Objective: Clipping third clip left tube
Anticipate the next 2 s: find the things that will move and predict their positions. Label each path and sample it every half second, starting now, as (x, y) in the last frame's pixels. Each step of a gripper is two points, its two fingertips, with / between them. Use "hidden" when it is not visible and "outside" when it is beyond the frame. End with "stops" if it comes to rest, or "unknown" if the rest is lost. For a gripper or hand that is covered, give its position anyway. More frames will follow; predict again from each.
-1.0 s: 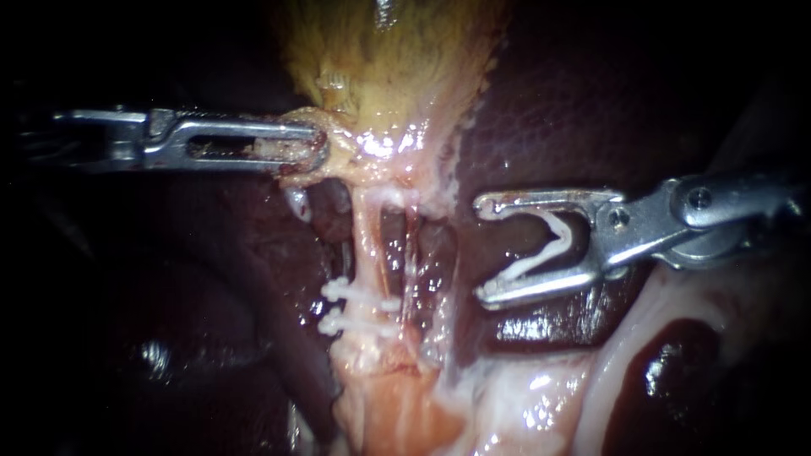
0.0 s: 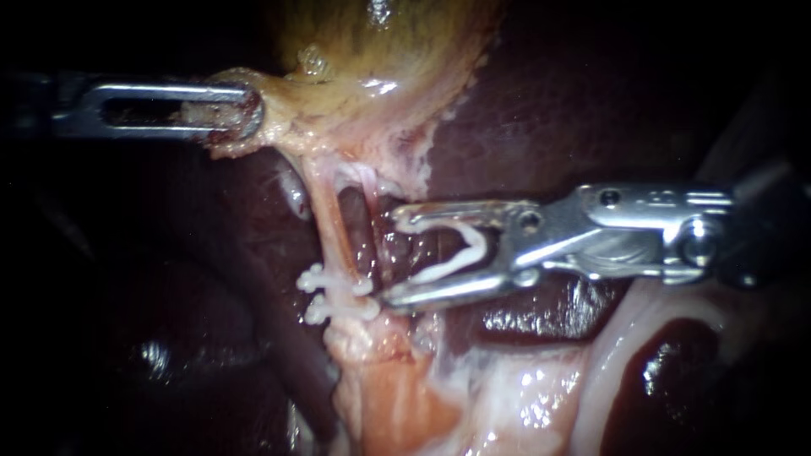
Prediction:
white surgical clip: (444, 256) (395, 245) (332, 250) (321, 235) (319, 230)
right gripper: (394, 217)/(383, 300) (354, 213)/(341, 283) (286, 219)/(279, 285) (274, 203)/(266, 270) (268, 217)/(266, 244)

